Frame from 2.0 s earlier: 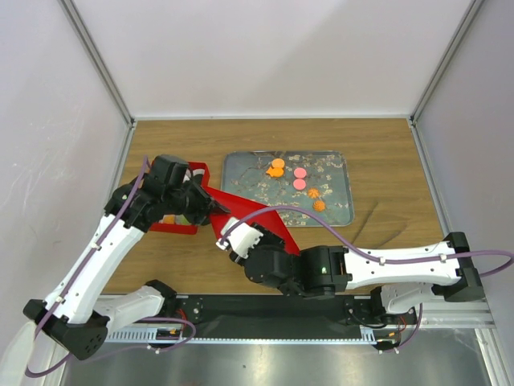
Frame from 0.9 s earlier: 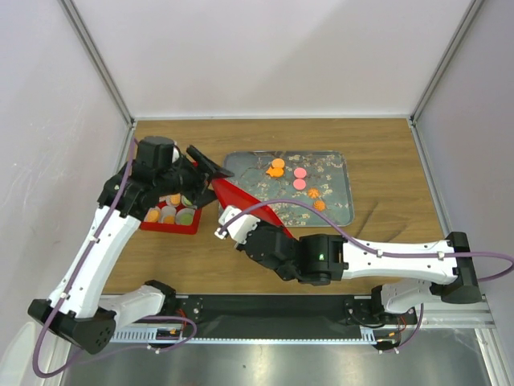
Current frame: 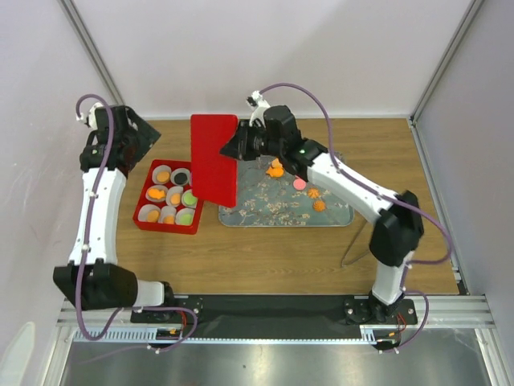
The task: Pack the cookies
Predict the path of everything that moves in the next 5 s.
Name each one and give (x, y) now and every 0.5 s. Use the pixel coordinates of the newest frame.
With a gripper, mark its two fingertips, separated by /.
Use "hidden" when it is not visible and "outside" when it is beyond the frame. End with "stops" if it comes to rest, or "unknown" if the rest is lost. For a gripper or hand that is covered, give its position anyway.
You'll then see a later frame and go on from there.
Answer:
red box lid: (214, 159) (182, 153) (168, 173) (165, 181) (165, 184) (166, 189) (169, 192) (171, 194) stops
robot's left gripper: (137, 156)/(155, 135) (121, 153)/(142, 133) (120, 182)/(142, 162) (119, 183)/(142, 164) (118, 184)/(141, 166) (117, 187)/(140, 169) (121, 191)/(144, 173) (126, 194)/(148, 177) (131, 195)/(152, 179) (137, 194)/(157, 179) (140, 193)/(161, 178)
robot's right gripper: (220, 153)/(222, 152) (196, 144)/(196, 145) (181, 166)/(182, 167) (181, 169)/(182, 170) (181, 177)/(181, 178) (182, 180)/(183, 181) (187, 182)/(188, 184) (192, 182)/(194, 184) (203, 182)/(205, 186) (210, 183)/(213, 189) (202, 179)/(210, 187)

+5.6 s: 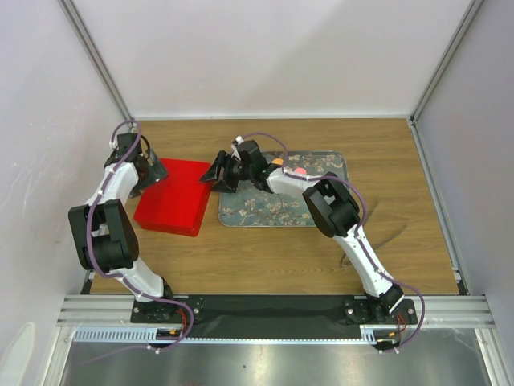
robot's left gripper: (142, 192)/(163, 179) (145, 192)/(167, 180) (152, 192)/(174, 181) (166, 192)/(189, 182) (171, 193)/(193, 184) (171, 196)/(193, 185) (171, 200)/(191, 185) stops
robot's right gripper: (200, 182)/(211, 189) (200, 184)/(211, 191) (199, 184)/(208, 189) (201, 184)/(207, 188) (203, 186)/(206, 188) (203, 186)/(207, 188) (209, 200)/(218, 203) (208, 222)/(220, 223) (190, 222)/(202, 222) (188, 230)/(198, 230) (190, 230)/(197, 230)

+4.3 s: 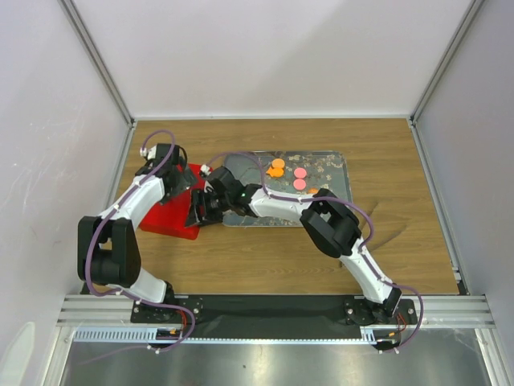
red box lid: (175, 198) (174, 199) (174, 199) (172, 194) (172, 188) (173, 181) stops
red cookie box with paper cups: (177, 202) (176, 203) (176, 203) (174, 198) (173, 191) (174, 185) stops
robot's left gripper: (171, 199)/(192, 186) (172, 200)/(193, 187) (171, 201)/(192, 188) (158, 204)/(178, 188) (132, 211)/(150, 191) (140, 223)/(152, 203) (145, 219)/(152, 203) (141, 220)/(146, 206) (140, 220)/(144, 206) (132, 226)/(141, 208) (120, 206)/(132, 185)
robot's right gripper: (185, 227)/(198, 226) (189, 230)/(197, 230) (191, 230)/(197, 230) (190, 228)/(199, 227) (192, 211)/(202, 211) (198, 202)/(208, 204) (198, 203)/(208, 204) (197, 203)/(206, 204) (196, 203)/(206, 204) (190, 208)/(201, 207) (200, 162)/(212, 163)

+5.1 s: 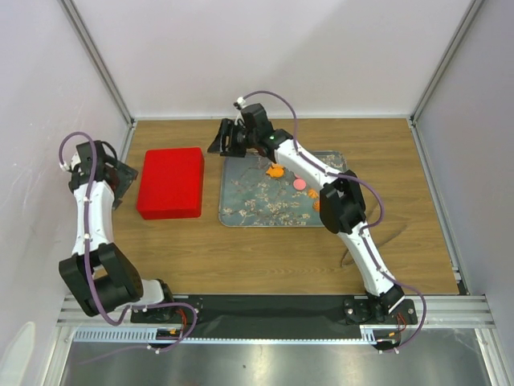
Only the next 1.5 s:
robot's left gripper: (121, 200)/(133, 179) (145, 174)/(163, 157) (184, 177)/(207, 168) (183, 187)/(208, 181)
robot's right gripper: (208, 152)/(219, 155) (216, 155)/(230, 158) (266, 144)/(289, 148) (310, 176)/(339, 182)

